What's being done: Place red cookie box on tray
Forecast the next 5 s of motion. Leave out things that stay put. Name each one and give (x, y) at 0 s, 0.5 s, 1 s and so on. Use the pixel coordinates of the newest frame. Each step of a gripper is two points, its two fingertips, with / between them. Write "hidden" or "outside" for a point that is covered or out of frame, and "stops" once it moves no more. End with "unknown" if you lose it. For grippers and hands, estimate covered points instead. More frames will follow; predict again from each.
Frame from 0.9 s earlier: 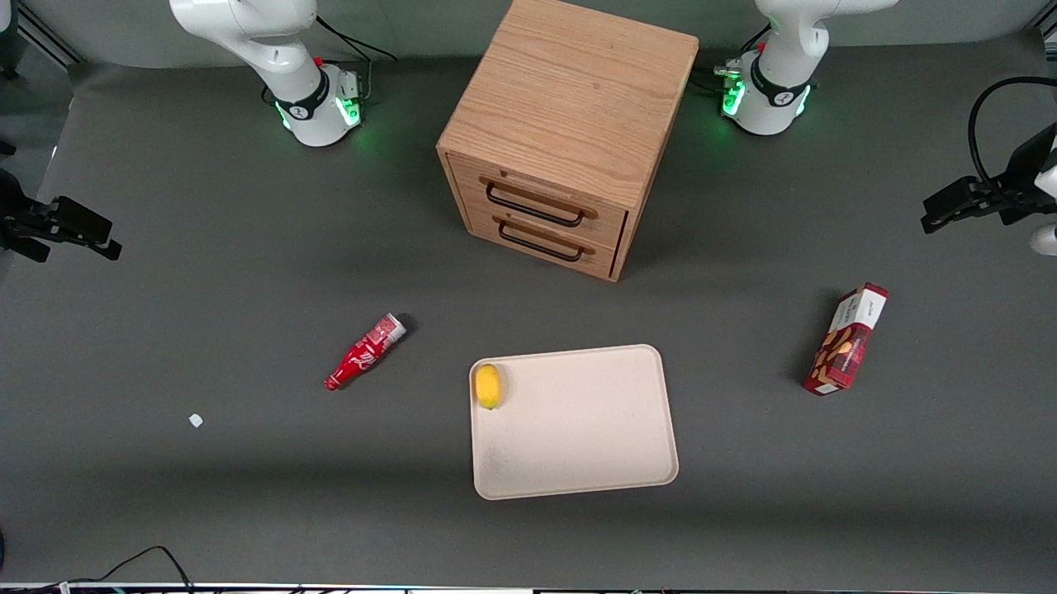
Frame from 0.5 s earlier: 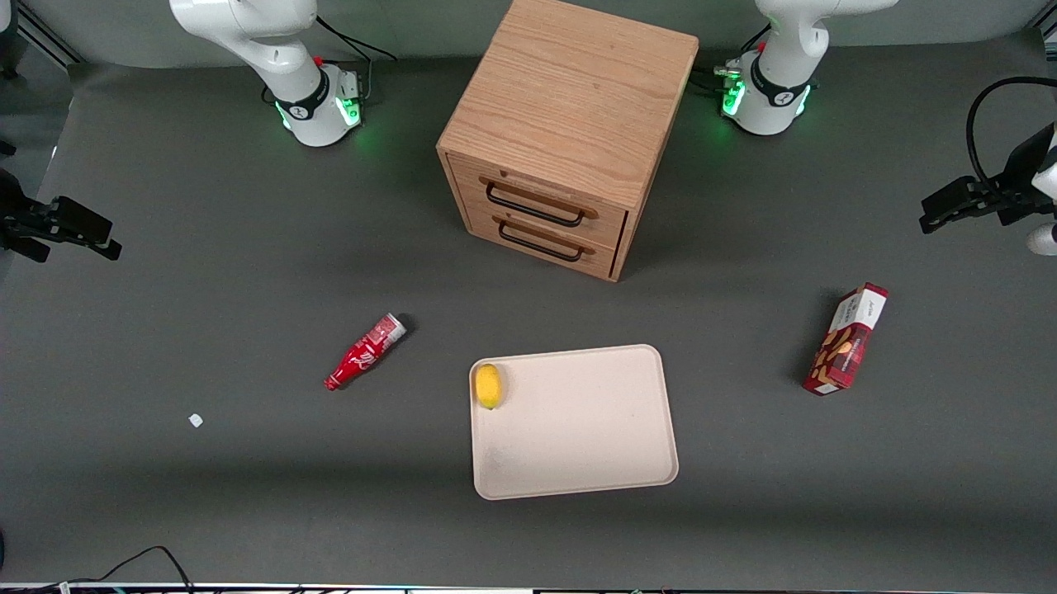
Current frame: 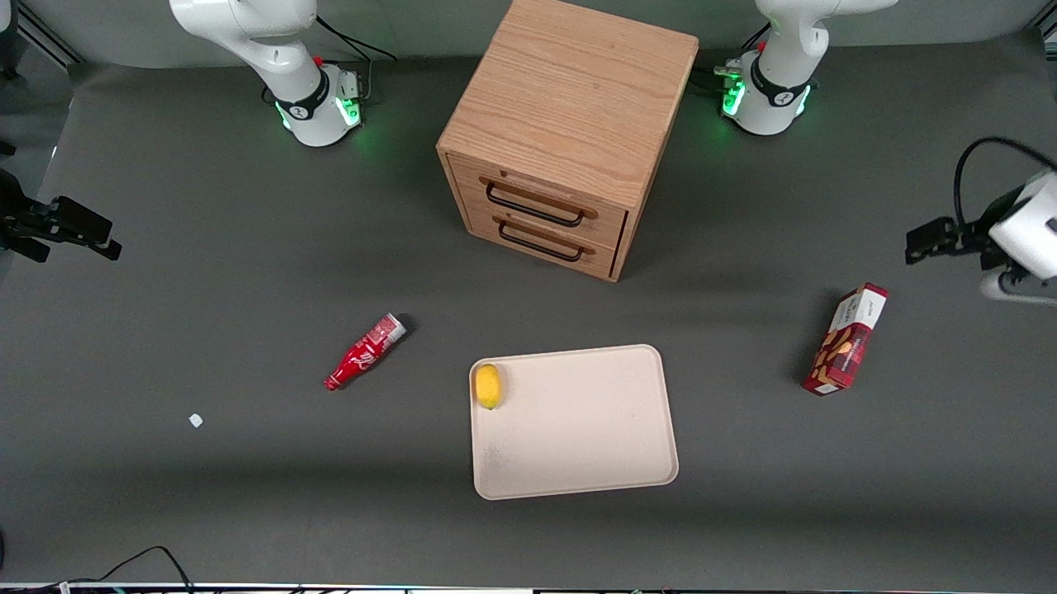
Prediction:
red cookie box: (846, 338) (846, 338) (846, 338) (846, 338) (846, 338) (851, 335) (858, 330) (786, 356) (692, 393) (657, 405) (654, 407)
gripper: (908, 261)/(977, 266) (861, 314)/(918, 327) (830, 320)/(878, 339) (815, 333)/(861, 352) (830, 336)/(853, 345) (837, 339)/(848, 343) (865, 329)/(878, 332) (778, 357)/(792, 357) (673, 403)/(684, 401) (648, 407)/(659, 405) (645, 413)/(656, 411)

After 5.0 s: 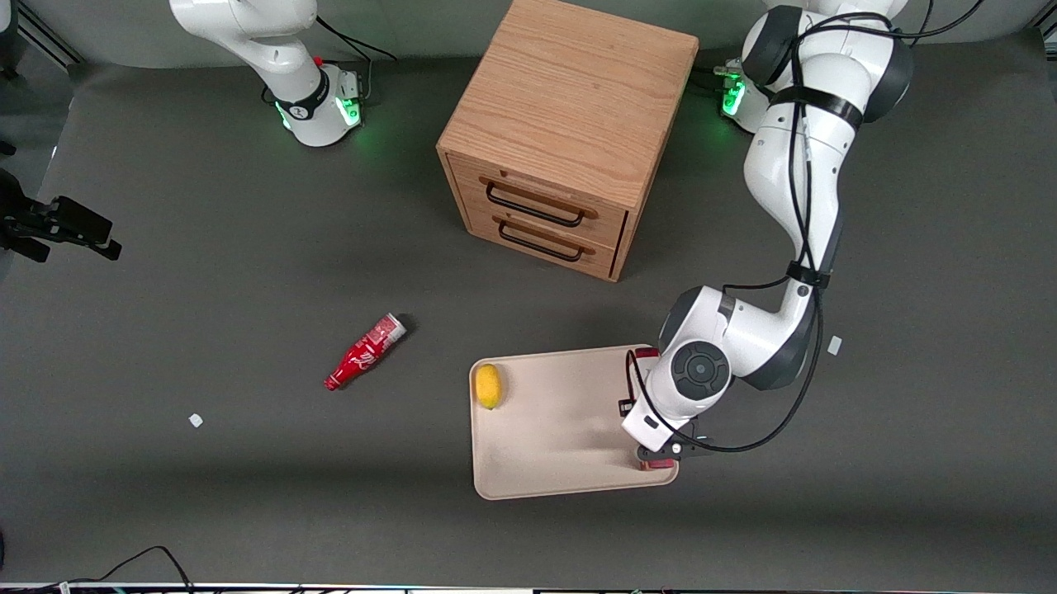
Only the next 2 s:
gripper: (645, 413)/(656, 411) (640, 415)/(666, 412) (655, 420)/(705, 412) (770, 363)/(826, 350) (880, 267)/(946, 260)

